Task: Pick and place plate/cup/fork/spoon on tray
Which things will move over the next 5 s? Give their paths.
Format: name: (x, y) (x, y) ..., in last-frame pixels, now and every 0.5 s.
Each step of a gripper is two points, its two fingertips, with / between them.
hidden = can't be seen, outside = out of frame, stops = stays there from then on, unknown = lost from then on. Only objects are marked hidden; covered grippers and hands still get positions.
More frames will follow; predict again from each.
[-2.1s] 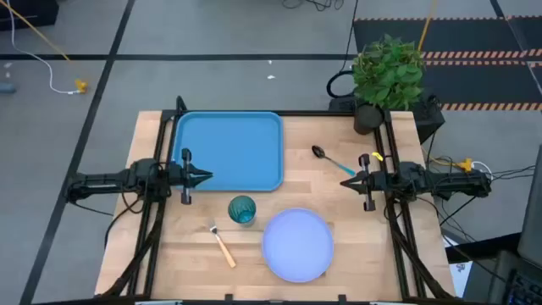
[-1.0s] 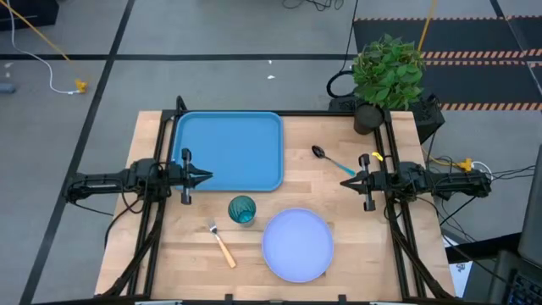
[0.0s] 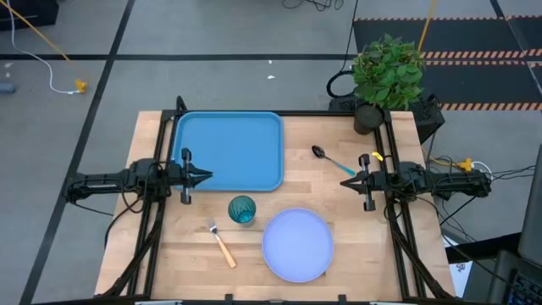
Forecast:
teal translucent cup: (242, 211) (242, 211) (242, 211) (242, 211) (242, 211) (242, 211) (242, 211) (242, 211) (244, 207) (247, 201) (243, 179)
robot's left gripper: (212, 174)/(212, 176) (198, 172)/(197, 174) (198, 169)/(198, 169) (225, 160)/(225, 161) (235, 178)/(234, 181) (243, 222)/(241, 227) (240, 217)/(236, 231) (237, 216)/(233, 229) (238, 214)/(234, 225) (238, 218)/(238, 219) (234, 193)/(233, 193)
robot's right gripper: (341, 184)/(341, 184) (341, 184)/(341, 184) (347, 178)/(347, 178) (341, 179)/(341, 179) (341, 169)/(341, 169) (328, 166)/(328, 166) (325, 165)/(325, 165) (325, 168)/(325, 168) stops

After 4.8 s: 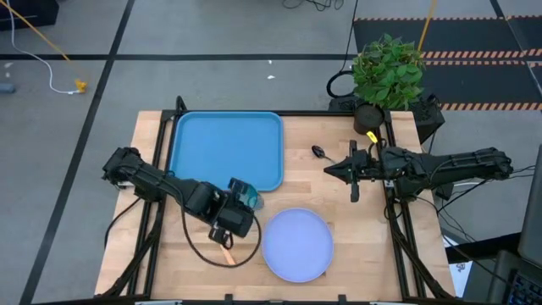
teal translucent cup: (248, 197) (235, 151) (219, 121) (205, 108) (196, 110) (187, 112) stops
robot's left gripper: (241, 209)/(240, 210) (231, 163)/(231, 164) (209, 129)/(209, 130) (196, 113)/(197, 114) (190, 116)/(190, 117) (189, 120)/(190, 120) (190, 122)/(190, 123) (189, 119)/(189, 120) stops

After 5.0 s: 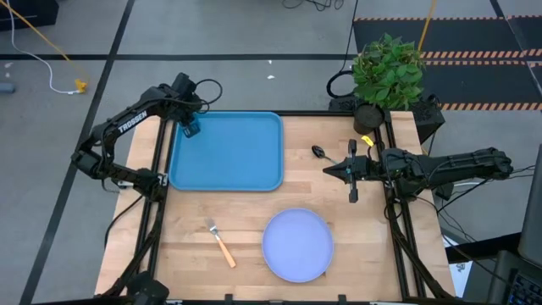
lavender plate: (297, 245) (297, 245) (297, 245) (297, 245) (297, 245) (297, 245) (297, 245) (298, 241) (305, 227) (299, 213) (290, 191)
robot's left gripper: (187, 116)/(189, 119) (182, 106)/(189, 115) (187, 103)/(195, 113) (207, 124)/(213, 135) (233, 145)/(236, 158) (254, 168)/(255, 182) (261, 182)/(262, 197) (260, 186)/(261, 201) (260, 187)/(261, 201) (248, 193)/(248, 207) (222, 204)/(222, 217)
robot's right gripper: (324, 170)/(324, 170) (324, 170)/(324, 170) (324, 170)/(324, 170) (317, 215)/(317, 215) (335, 263)/(332, 259) (331, 270)/(326, 261) (330, 266)/(326, 261) (330, 263)/(326, 259) (329, 260)/(328, 259) (327, 252)/(327, 252) (311, 225)/(311, 225)

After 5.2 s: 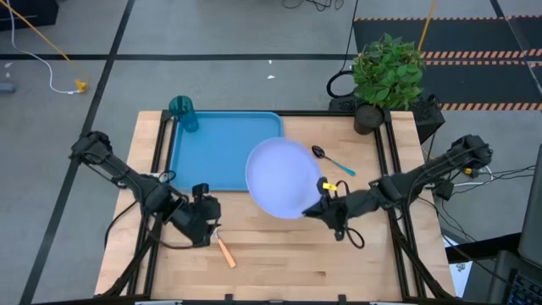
lavender plate: (285, 178) (263, 152) (230, 144) (229, 146) (227, 147) (224, 150) stops
robot's left gripper: (220, 210)/(221, 224) (214, 219)/(216, 232) (213, 223)/(214, 236) (213, 231)/(213, 245) (214, 229)/(214, 243) (216, 227)/(217, 241) (217, 226)/(217, 240) (218, 224)/(219, 238) (223, 225)/(223, 240) (228, 232)/(226, 247) (227, 236)/(223, 249)
robot's right gripper: (304, 212)/(304, 212) (285, 187)/(285, 187) (253, 176)/(253, 176) (244, 173)/(244, 173) (240, 175)/(240, 175) (236, 178)/(236, 178) (235, 179)/(235, 179) (235, 180)/(234, 177) (242, 182)/(241, 175) (278, 199)/(278, 191) (291, 204)/(291, 196)

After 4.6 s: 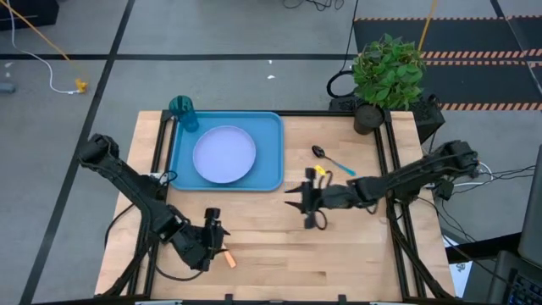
fork with orange handle: (222, 244) (222, 244) (222, 244) (222, 243) (236, 231) (247, 220) (252, 213) (252, 210) (253, 206) (254, 197) (256, 188)
robot's left gripper: (230, 236)/(227, 250) (223, 235)/(219, 248) (222, 232)/(215, 243) (221, 234)/(218, 238) (238, 227)/(237, 229) (248, 215)/(248, 217) (252, 210)/(252, 211) (255, 208)/(255, 210) (255, 207)/(255, 209) (258, 202)/(257, 209) (243, 180)/(244, 190)
robot's right gripper: (285, 200)/(285, 192) (291, 206)/(291, 198) (291, 210)/(291, 201) (291, 210)/(291, 201) (286, 206)/(287, 198) (266, 215)/(267, 207) (265, 216)/(267, 208) (268, 213)/(271, 202) (270, 210)/(270, 206) (269, 207)/(270, 203) (270, 191)/(272, 188)

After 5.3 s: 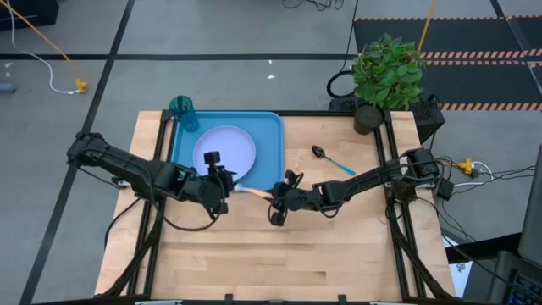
fork with orange handle: (255, 191) (262, 167) (266, 146) (270, 148) (259, 156) (261, 151) (263, 151) (265, 153) stops
robot's left gripper: (237, 173)/(238, 182) (235, 172)/(237, 180) (216, 150)/(219, 157) (215, 150)/(218, 157) (215, 150)/(218, 158) (216, 154)/(218, 162) (216, 157)/(219, 164) (216, 158)/(219, 165) (217, 158)/(219, 165) (220, 158)/(222, 165) (222, 154)/(223, 162)
robot's right gripper: (264, 196)/(265, 193) (268, 173)/(271, 170) (273, 157)/(276, 155) (278, 160)/(281, 159) (262, 163)/(265, 162) (265, 161)/(268, 160) (268, 161)/(271, 161) (267, 163)/(272, 161) (263, 163)/(269, 160) (265, 171)/(267, 166) (274, 166)/(274, 165)

